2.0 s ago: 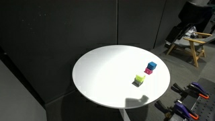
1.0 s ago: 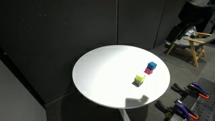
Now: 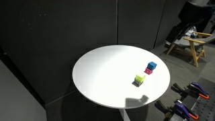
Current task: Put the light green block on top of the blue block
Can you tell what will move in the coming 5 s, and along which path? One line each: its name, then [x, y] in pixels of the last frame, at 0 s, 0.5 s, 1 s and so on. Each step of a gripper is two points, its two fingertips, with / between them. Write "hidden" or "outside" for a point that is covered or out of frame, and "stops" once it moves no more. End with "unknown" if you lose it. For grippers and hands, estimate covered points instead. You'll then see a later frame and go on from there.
gripper: [178, 39]/[167, 47] [173, 39]/[163, 46] [162, 39]/[152, 45] [152, 45]/[145, 50] [145, 50]/[138, 55] [142, 55]/[135, 59] [144, 58]/[137, 63] [146, 61]/[138, 66] [147, 65]/[139, 70] stops

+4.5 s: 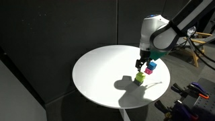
gripper: [148, 66]/[140, 71] [148, 66]/[140, 71] [147, 67]/[139, 72] [146, 69]/[139, 74] [147, 69]/[140, 74] [146, 69]/[140, 75] [145, 70]/[139, 76] [145, 71]/[139, 77] [144, 72]/[138, 78] [143, 73]/[138, 78] [143, 74]/[139, 77]

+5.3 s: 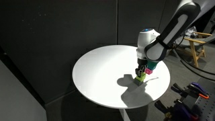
light green block: [141, 76] [141, 75] [142, 71] [143, 67] [147, 65] [151, 63] [153, 62] [154, 61] [155, 61] [152, 60] [152, 60]
gripper: [143, 74]/[140, 77] [143, 72]/[140, 75] [143, 69]/[140, 72] [144, 65]/[141, 68] [149, 62]/[145, 65] [154, 61]/[149, 63] [157, 60]/[152, 62] [159, 60]/[154, 62] [158, 59]/[153, 61] [155, 59]/[150, 60] [154, 59]/[149, 60]

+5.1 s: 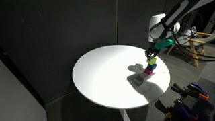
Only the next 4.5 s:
gripper: [154, 59]/[150, 60] [155, 59]/[150, 61] [155, 58]/[149, 61] [157, 57]/[148, 60] [157, 55]/[148, 58] [156, 55]/[149, 58] [159, 56]/[152, 60] [163, 55]/[155, 59] [165, 53]/[157, 58] [166, 51]/[157, 56]

